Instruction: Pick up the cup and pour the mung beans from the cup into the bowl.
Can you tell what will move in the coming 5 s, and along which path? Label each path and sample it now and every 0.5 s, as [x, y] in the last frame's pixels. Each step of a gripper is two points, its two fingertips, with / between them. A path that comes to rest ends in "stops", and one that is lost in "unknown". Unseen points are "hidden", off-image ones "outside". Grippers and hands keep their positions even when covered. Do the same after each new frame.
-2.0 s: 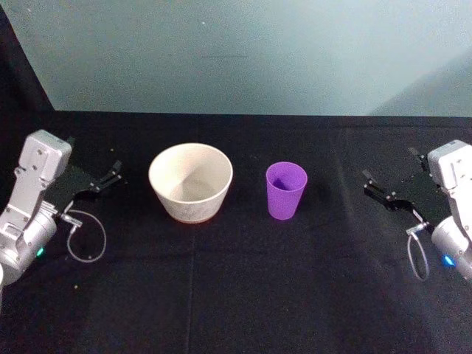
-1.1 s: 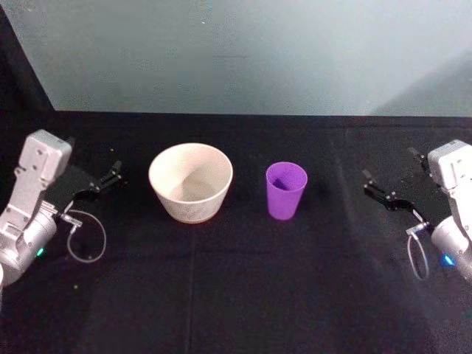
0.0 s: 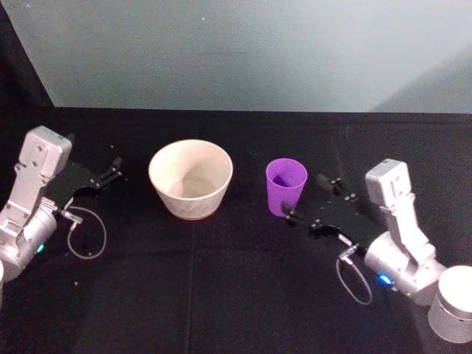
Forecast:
purple cup: [285, 189] [285, 189] [287, 173] [288, 159] [289, 152] [289, 146] [289, 142] [286, 141] stops
robot's right gripper: [283, 206]/[319, 180] [265, 191]/[299, 168] [264, 182]/[293, 165] [263, 144]/[291, 127] [264, 134]/[293, 117] stops

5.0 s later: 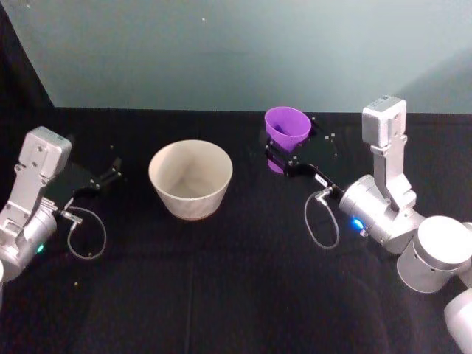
purple cup: [285, 139] [285, 141] [285, 142] [285, 142] [273, 137] [245, 123] [227, 127] [225, 138] [221, 139] [218, 139] [215, 142]
mung beans: hidden hidden hidden hidden hidden hidden hidden hidden hidden [204, 155] [195, 170]
robot's right gripper: [264, 134]/[293, 117] [264, 134]/[293, 117] [264, 134]/[293, 117] [264, 134]/[293, 117] [253, 137]/[280, 113] [229, 132]/[249, 99] [212, 144]/[219, 108] [207, 154]/[204, 119] [207, 155]/[197, 122] [205, 153]/[194, 122] [206, 159]/[191, 130]

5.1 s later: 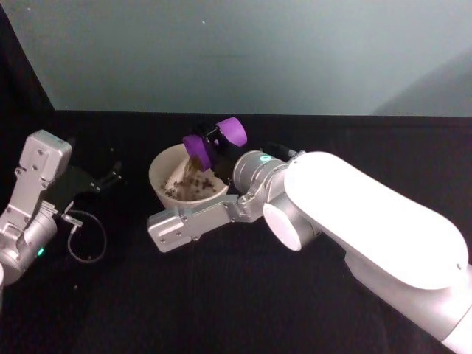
purple cup: [214, 143] [215, 140] [215, 139] [215, 139] [211, 140] [213, 135] [216, 129] [218, 123] [254, 113] [277, 124] [282, 138]
mung beans: [193, 173] [192, 182] [192, 184] stops
robot's right gripper: [206, 159]/[191, 130] [207, 159]/[192, 130] [207, 158]/[192, 129] [208, 158]/[192, 129] [209, 155]/[186, 132] [213, 152]/[183, 137] [213, 151]/[181, 140] [211, 142]/[188, 118] [246, 112]/[270, 81] [253, 128]/[281, 105] [258, 135]/[287, 118]

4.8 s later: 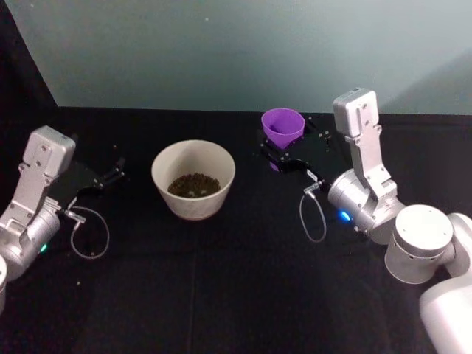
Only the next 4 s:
purple cup: [282, 138] [282, 139] [280, 158] [278, 171] stops
robot's right gripper: [258, 134]/[287, 118] [257, 134]/[286, 118] [261, 152]/[288, 135] [258, 163]/[285, 146] [255, 160]/[291, 139] [261, 135]/[301, 112] [326, 115]/[373, 98] [333, 159]/[375, 144] [332, 160]/[375, 145]

